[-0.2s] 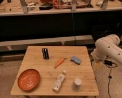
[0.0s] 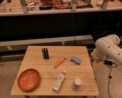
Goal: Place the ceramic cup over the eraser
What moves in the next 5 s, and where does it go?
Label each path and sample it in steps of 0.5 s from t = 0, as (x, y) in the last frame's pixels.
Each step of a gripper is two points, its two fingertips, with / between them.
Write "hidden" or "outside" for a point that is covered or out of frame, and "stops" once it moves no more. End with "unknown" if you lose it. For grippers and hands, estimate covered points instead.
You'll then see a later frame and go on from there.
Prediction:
robot's right gripper: (94, 71)/(91, 57) (94, 71)/(91, 57) (94, 71)/(91, 57) (94, 71)/(90, 58) (91, 75)/(87, 61) (88, 80)/(83, 65) (84, 84)/(80, 69) (82, 85)/(77, 71) (80, 86)/(75, 72) (79, 87)/(74, 73) (78, 87)/(72, 73)

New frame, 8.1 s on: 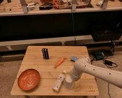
robot's right gripper: (74, 88)/(66, 76) (74, 88)/(66, 75) (74, 86)/(66, 73) (73, 86)/(65, 74) (70, 86)/(63, 77) (68, 83)/(66, 80) (68, 83)/(66, 80) (71, 87)/(63, 76) (72, 88)/(63, 75) (71, 86)/(63, 76) (72, 88)/(62, 76)

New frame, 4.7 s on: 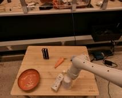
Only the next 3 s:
robot's right gripper: (72, 88)/(63, 76) (71, 88)/(62, 76) (71, 88)/(61, 77) (68, 85)/(64, 80) (67, 83)/(66, 82) stops

